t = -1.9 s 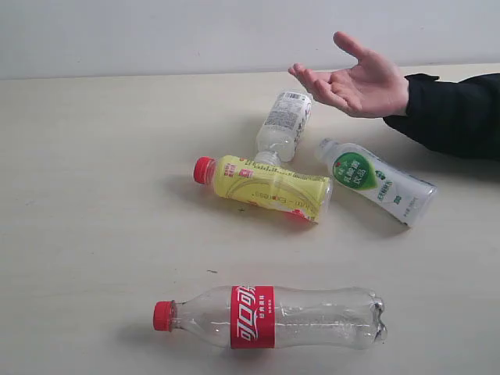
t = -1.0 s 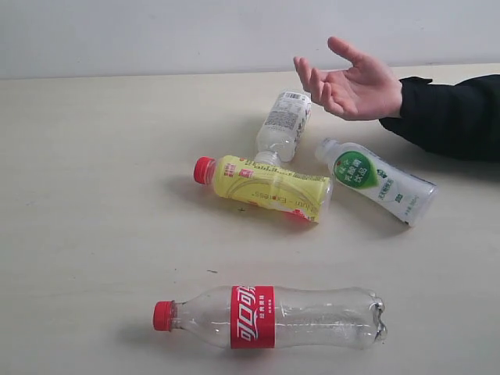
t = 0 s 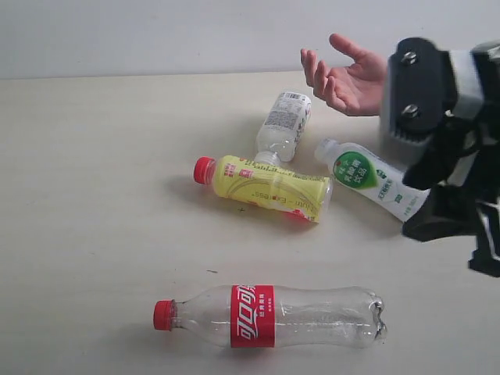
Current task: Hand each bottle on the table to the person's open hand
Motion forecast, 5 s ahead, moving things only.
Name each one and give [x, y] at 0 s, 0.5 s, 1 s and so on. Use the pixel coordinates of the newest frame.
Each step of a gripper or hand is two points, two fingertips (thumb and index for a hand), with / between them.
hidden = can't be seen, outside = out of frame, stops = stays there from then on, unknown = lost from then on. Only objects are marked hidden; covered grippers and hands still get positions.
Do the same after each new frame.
clear cola bottle with red label: [271, 316] [271, 316] [271, 316] [271, 316] [271, 314] [270, 307] [270, 307] [278, 299] [312, 248] [409, 134] [425, 77]
robot's right gripper: [412, 235]/[410, 184] [333, 291]/[332, 225] [319, 294]/[316, 241] [270, 325]/[256, 244] [272, 338]/[264, 259] [271, 348]/[263, 272] [271, 346]/[265, 287] [267, 333]/[271, 278] [280, 274]/[304, 221] [382, 149]/[427, 120] [384, 91]/[435, 67]

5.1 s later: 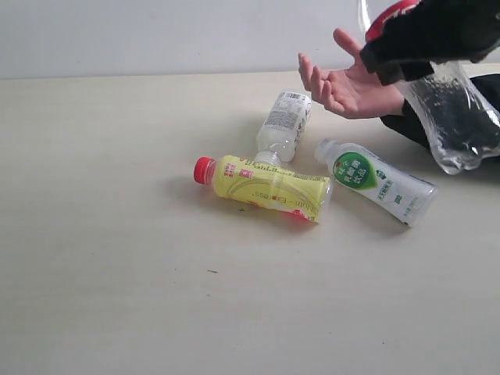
clear cola bottle with red label: [426, 70] [388, 70] [381, 72] [374, 73] [370, 69] [367, 71] [366, 72] hidden hidden hidden hidden
person's hand: [337, 32]/[301, 55] [344, 33]/[309, 45] [348, 30]/[312, 41] [352, 28]/[316, 36] [363, 19]/[319, 33] [372, 10]/[319, 30] [370, 11]/[322, 31] outside outside outside outside
robot's right gripper: [380, 75]/[431, 54] [345, 57]/[388, 53] [342, 75]/[383, 74] [339, 73]/[380, 71] [328, 68]/[386, 66] [347, 33]/[406, 28] [414, 13]/[416, 13] [474, 182]/[476, 181] outside stops

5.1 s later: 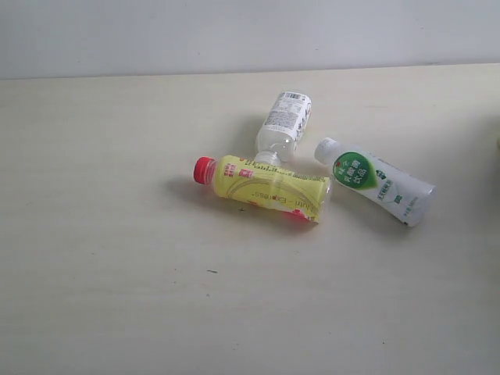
person's hand: outside outside [358, 10]/[309, 33] [348, 24]/[298, 51] [338, 39]/[287, 68] [334, 42]/[281, 71] [334, 41]/[284, 68] stops
robot's right gripper: outside outside outside outside outside [420, 31]/[421, 30] [422, 78]/[424, 77] [366, 150]/[401, 115] [378, 187]/[412, 148] [365, 188]/[397, 151] [358, 194]/[390, 158]

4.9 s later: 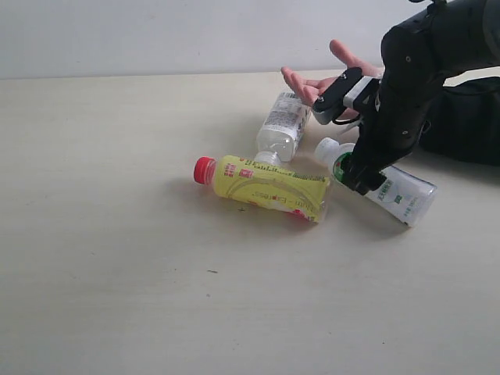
white bottle with green label: [377, 181] [377, 181] [377, 181] [377, 181] [377, 181] [380, 181] [397, 177] [434, 152] [395, 108] [355, 65] [351, 82]
person's hand: [334, 42]/[285, 68] [334, 42]/[285, 68] [334, 42]/[285, 68] [334, 42]/[285, 67] [334, 42]/[285, 67] [333, 44]/[285, 68] [333, 44]/[285, 69] [333, 45]/[285, 69] [334, 44]/[286, 68] [336, 44]/[287, 67] [352, 48]/[294, 61]
robot's right gripper: [358, 189]/[390, 153] [358, 196]/[389, 159] [358, 195]/[390, 160] [356, 194]/[389, 159] [355, 195]/[389, 160] [365, 196]/[390, 169] [379, 191]/[405, 162] [418, 165]/[452, 134] [380, 78]/[425, 56] [330, 68]/[368, 56] [325, 82]/[361, 73]

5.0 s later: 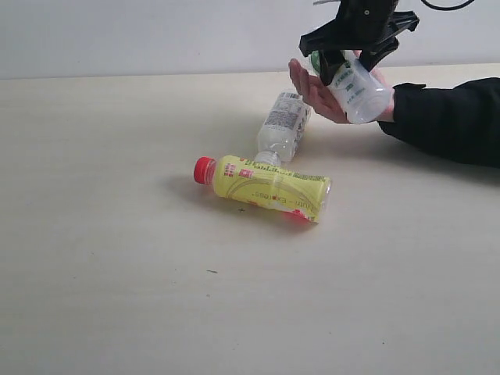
white bottle with green label: [351, 82] [350, 82] [345, 82] [348, 76] [352, 69] [357, 62] hidden hidden hidden hidden hidden
person's hand: [352, 48]/[294, 61] [352, 48]/[295, 59] [351, 46]/[295, 59] [351, 36]/[299, 54] [352, 25]/[306, 47] [352, 14]/[312, 40] outside outside outside outside outside
robot's right gripper: [325, 82]/[361, 73] [324, 82]/[359, 73] [319, 80]/[365, 68] [333, 31]/[375, 21] [414, 46]/[414, 46] outside outside outside outside stops

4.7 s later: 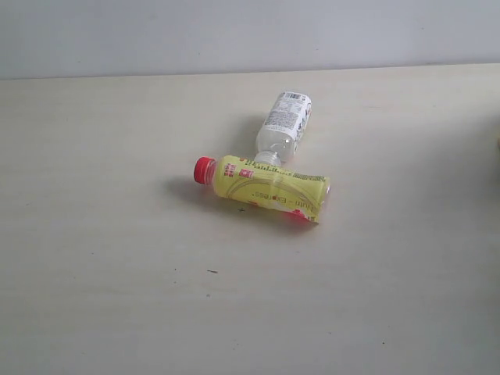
person's hand: outside outside outside [347, 19]/[297, 47] [338, 33]/[285, 65] [339, 34]/[285, 63] [339, 33]/[286, 60] [339, 33]/[286, 61] [339, 34]/[285, 63] stops
robot's right gripper: outside outside outside outside outside [394, 80]/[402, 76] [329, 93]/[350, 76] [276, 160]/[293, 123] [273, 187]/[285, 146] [281, 215]/[293, 172] [281, 224]/[293, 183]

